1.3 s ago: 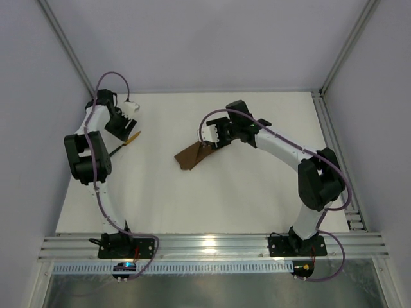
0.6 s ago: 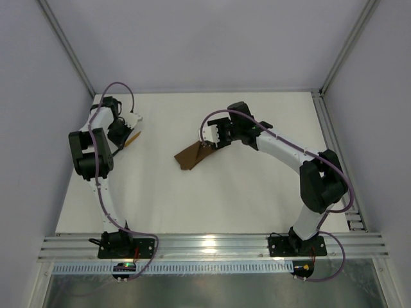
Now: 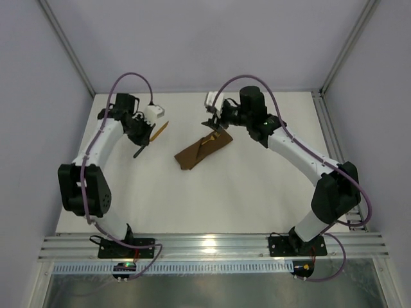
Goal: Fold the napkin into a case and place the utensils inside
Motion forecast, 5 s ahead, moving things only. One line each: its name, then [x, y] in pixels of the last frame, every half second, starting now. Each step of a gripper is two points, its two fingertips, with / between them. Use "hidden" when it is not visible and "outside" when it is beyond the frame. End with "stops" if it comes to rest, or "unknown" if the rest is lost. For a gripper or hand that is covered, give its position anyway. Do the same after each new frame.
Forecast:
gold knife with dark handle: [151, 139] [186, 144] [203, 143] [213, 135] [219, 138] [218, 140] [216, 142] [214, 144] [210, 147] [207, 150] [205, 151]
robot's left gripper: [148, 144]/[148, 144] [183, 148]/[183, 148] [199, 148]/[199, 148] [209, 139]/[210, 139] [216, 143]/[216, 143] [216, 136]/[216, 136] [212, 145]/[212, 145] [207, 148]/[207, 148] [204, 149]/[204, 149] [201, 154]/[201, 154] [200, 156]/[200, 156]
robot's right gripper: [202, 123]/[206, 109] [213, 135]/[220, 136] [211, 134]/[215, 136] [213, 144]/[216, 146] [232, 144]/[236, 146] [234, 145]/[238, 147] [236, 147]/[240, 149] [237, 148]/[241, 150] stops

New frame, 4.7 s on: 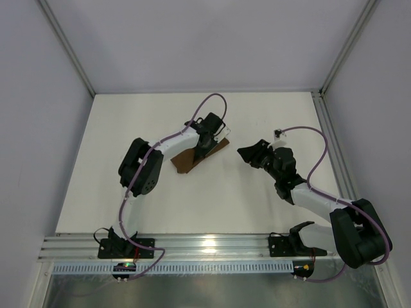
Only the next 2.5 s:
robot's left gripper: [201, 155]/[201, 155] [198, 153]/[203, 158] [205, 141]/[212, 148] [156, 123]/[168, 130] [101, 174]/[122, 178] [102, 184]/[124, 188]
robot's right gripper: [239, 149]/[243, 151] [239, 150]/[244, 151] [239, 147]/[244, 148] [267, 141]/[282, 149] [290, 152]/[311, 163] [289, 157]/[310, 167]

